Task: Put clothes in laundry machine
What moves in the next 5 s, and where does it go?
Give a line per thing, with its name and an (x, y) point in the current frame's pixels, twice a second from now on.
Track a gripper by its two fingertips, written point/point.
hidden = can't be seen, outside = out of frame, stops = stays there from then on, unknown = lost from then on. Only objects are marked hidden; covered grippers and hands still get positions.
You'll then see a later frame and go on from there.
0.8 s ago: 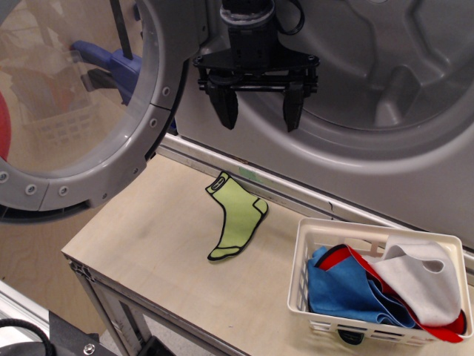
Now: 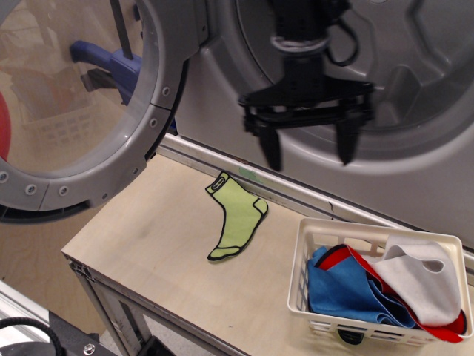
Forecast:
blue cloth: (353, 294) (353, 294) (353, 294) (354, 295) (353, 298) (345, 276) (337, 254) (327, 187) (309, 104) (309, 74) (312, 79)
red cloth with black trim: (393, 292) (393, 292) (393, 292) (394, 292) (396, 297) (384, 280) (371, 263) (363, 194) (350, 116) (348, 84) (352, 86)
white cloth: (423, 279) (423, 279) (423, 279) (427, 280) (421, 283) (410, 256) (399, 229) (395, 155) (379, 76) (387, 54) (393, 63)
black gripper: (276, 170)/(346, 164) (304, 214)/(371, 196) (337, 258)/(404, 233) (352, 276)/(415, 244) (346, 291)/(406, 263) (346, 250)/(387, 230) (345, 208)/(368, 197) (346, 126)/(361, 119) (337, 42)/(352, 36) (345, 22)/(360, 16) (350, 41)/(365, 33)

